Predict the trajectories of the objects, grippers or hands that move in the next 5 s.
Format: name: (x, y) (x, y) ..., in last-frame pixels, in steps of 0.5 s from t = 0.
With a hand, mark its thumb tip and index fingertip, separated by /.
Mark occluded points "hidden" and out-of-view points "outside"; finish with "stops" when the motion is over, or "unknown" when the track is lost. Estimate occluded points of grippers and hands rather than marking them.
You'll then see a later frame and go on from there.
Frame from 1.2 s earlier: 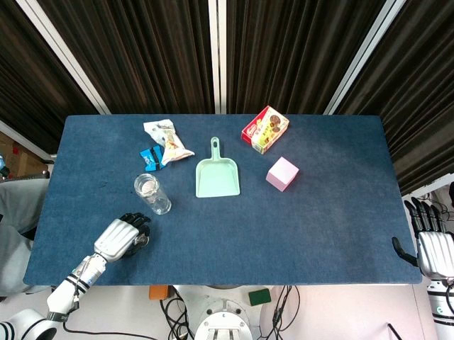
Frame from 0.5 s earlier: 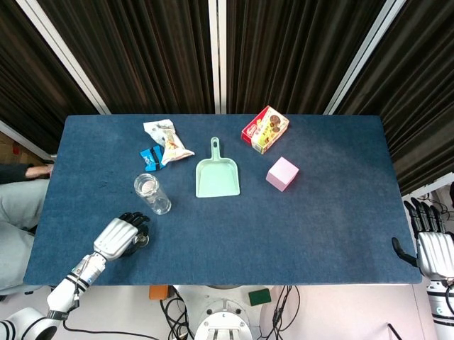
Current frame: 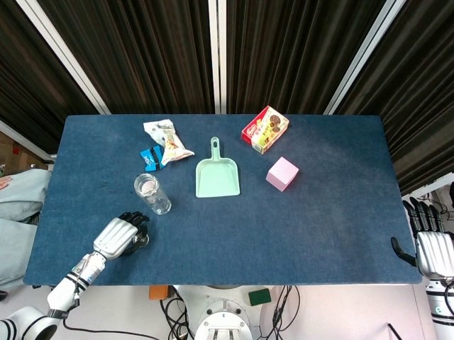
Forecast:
small metal tea strainer: (142, 240) (142, 240) (140, 240) (135, 238) (114, 222) (108, 186) (140, 181) (143, 183) (144, 183) stops
left robot hand: (139, 244)/(145, 234) (138, 243)/(144, 234) (137, 243)/(142, 234) (131, 241)/(135, 232) (110, 225)/(113, 216) (104, 189)/(107, 182) (137, 182)/(140, 175) (140, 184)/(143, 177) stops

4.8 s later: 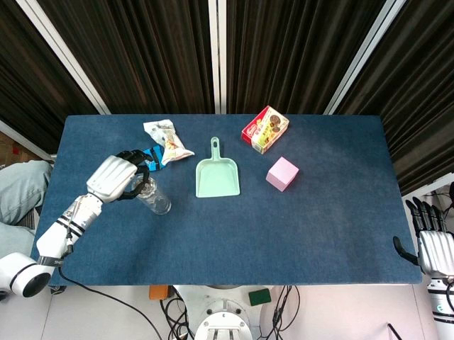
left robot hand: (143, 185)/(145, 179) (141, 185)/(146, 178) (141, 191)/(148, 176) (146, 205)/(147, 178) (148, 211)/(147, 180) (151, 212)/(148, 181) stops

